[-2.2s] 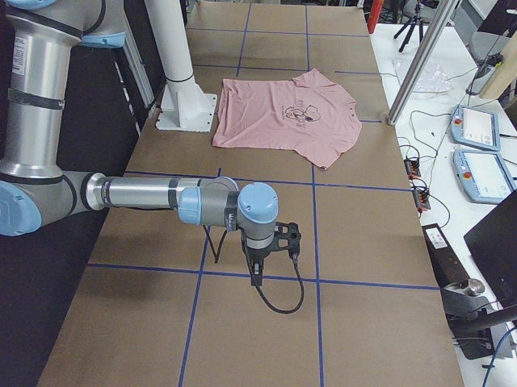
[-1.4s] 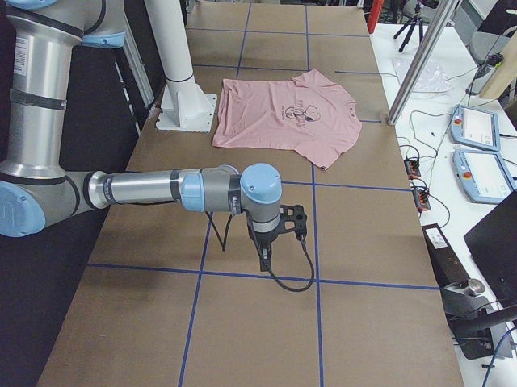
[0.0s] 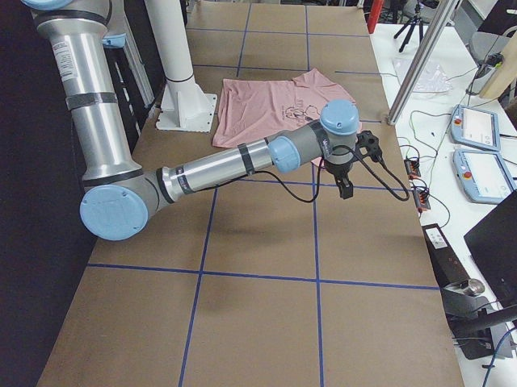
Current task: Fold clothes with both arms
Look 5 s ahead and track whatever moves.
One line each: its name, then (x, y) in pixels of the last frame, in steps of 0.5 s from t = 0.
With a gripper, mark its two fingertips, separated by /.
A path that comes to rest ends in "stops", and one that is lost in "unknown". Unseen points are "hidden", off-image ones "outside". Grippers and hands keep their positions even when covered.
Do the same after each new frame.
robot's left gripper: outside outside/(319, 0) outside/(318, 1) outside/(318, 1) outside/(318, 1) outside/(318, 1) outside/(318, 1) outside/(318, 1) outside/(318, 1) outside/(318, 1) (325, 1)/(317, 7)
robot's right gripper: (335, 164)/(345, 187) (339, 148)/(342, 167) (335, 150)/(335, 162) (329, 156)/(329, 168) (327, 161)/(327, 171) (327, 162)/(327, 171) (327, 164)/(327, 164) (326, 141)/(326, 141) (326, 126)/(326, 126) (323, 124)/(323, 125) (331, 116)/(332, 127)

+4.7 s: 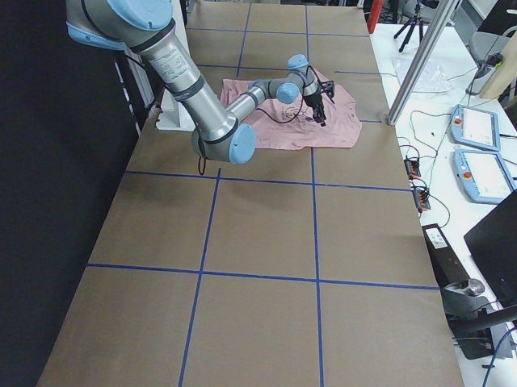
robot's left gripper: outside/(318, 2) (324, 6)/(317, 13) (322, 28)/(319, 33) (319, 50)/(318, 55) (318, 65)/(317, 69) (316, 67)/(316, 72) (315, 68)/(315, 72) (315, 69)/(315, 72) (315, 71)/(315, 71) (315, 67)/(315, 67) (308, 67)/(308, 67)
robot's right gripper: (324, 122)/(324, 126) (336, 114)/(338, 127) (347, 131)/(354, 148) (346, 151)/(355, 169) stops

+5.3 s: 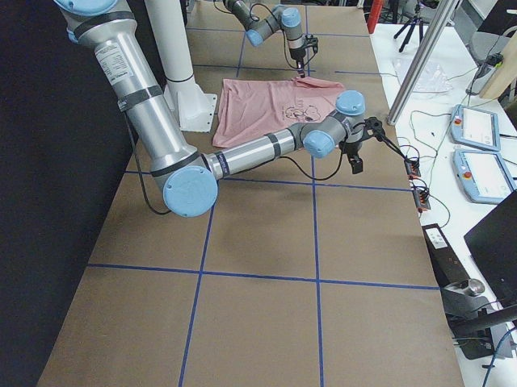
robot's left gripper: (303, 78)/(303, 78) (307, 90)/(307, 90) (312, 93)/(312, 93) (311, 89)/(311, 94) (300, 70)/(297, 80) (285, 59)/(282, 67) (257, 69)/(257, 74) (237, 77)/(238, 81) (233, 77)/(233, 81) (228, 78)/(229, 82) (226, 80)/(226, 82)
robot's right gripper: (345, 154)/(355, 172) (346, 153)/(355, 172) (346, 153)/(356, 171) (344, 146)/(352, 164) (316, 124)/(318, 142) (266, 117)/(264, 134) (237, 118)/(232, 132) (231, 117)/(227, 131) stops

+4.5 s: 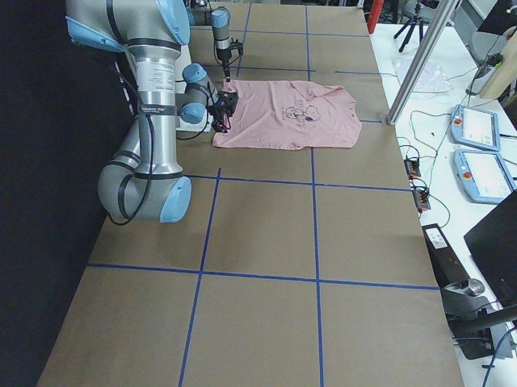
pink printed T-shirt: (286, 114) (286, 114) (286, 114) (286, 114) (286, 114) (286, 114) (285, 113) (282, 110) (273, 105) (276, 107) (284, 110)
robot's left gripper: (228, 79)/(228, 82) (226, 81)/(226, 82) (226, 81)/(226, 81) (226, 81)/(226, 81) (225, 81)/(225, 81) (226, 81)/(226, 81) (225, 80)/(225, 80) (221, 59)/(221, 59) (225, 34)/(225, 35) (253, 47)/(253, 47) (284, 50)/(284, 50)
robot's right gripper: (231, 118)/(226, 132) (231, 117)/(227, 132) (230, 118)/(225, 132) (221, 129)/(217, 138) (218, 135)/(213, 143) (219, 136)/(215, 143) (221, 138)/(221, 138) (218, 116)/(218, 116) (212, 92)/(212, 92) (239, 93)/(239, 93) (276, 103)/(276, 104)

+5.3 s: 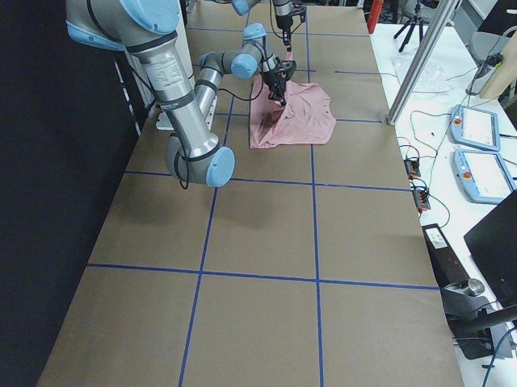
pink printed T-shirt: (290, 112) (294, 113) (298, 114) (298, 114) (298, 114) (298, 114) (298, 114) (298, 113) (297, 113) (305, 104) (314, 98)
robot's left gripper: (301, 57)/(301, 57) (324, 68)/(324, 70) (327, 58)/(325, 68) (313, 55)/(310, 63) (284, 64)/(283, 71) (270, 76)/(269, 81) (265, 80)/(264, 85) (264, 83)/(264, 84) (269, 79)/(269, 79) (303, 65)/(303, 65) (344, 63)/(344, 63)
robot's right gripper: (300, 111)/(300, 111) (336, 136)/(335, 137) (343, 132)/(341, 143) (337, 124)/(335, 139) stops

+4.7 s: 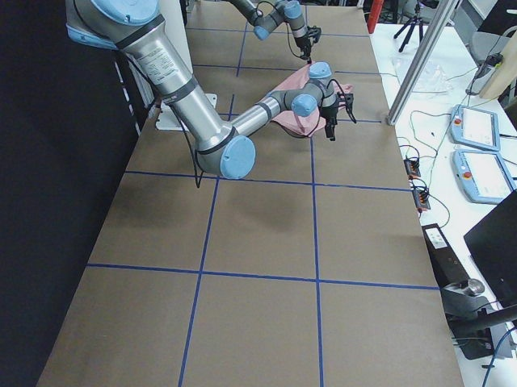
pink printed T-shirt: (308, 101) (317, 97) (327, 93) (329, 92) (329, 92) (329, 92) (329, 92) (329, 92) (329, 92) (328, 93) (324, 94)
robot's left gripper: (316, 63)/(316, 63) (353, 62)/(353, 63) (357, 53)/(355, 60) (354, 43)/(350, 54) stops
robot's right gripper: (335, 126)/(333, 140) (335, 123)/(333, 138) (331, 115)/(328, 130) (319, 106)/(316, 116) (305, 102)/(303, 110) (305, 100)/(304, 107) (304, 104)/(304, 110) (303, 106)/(303, 113) (299, 106)/(299, 112) (298, 110)/(298, 110) (293, 114)/(293, 115)

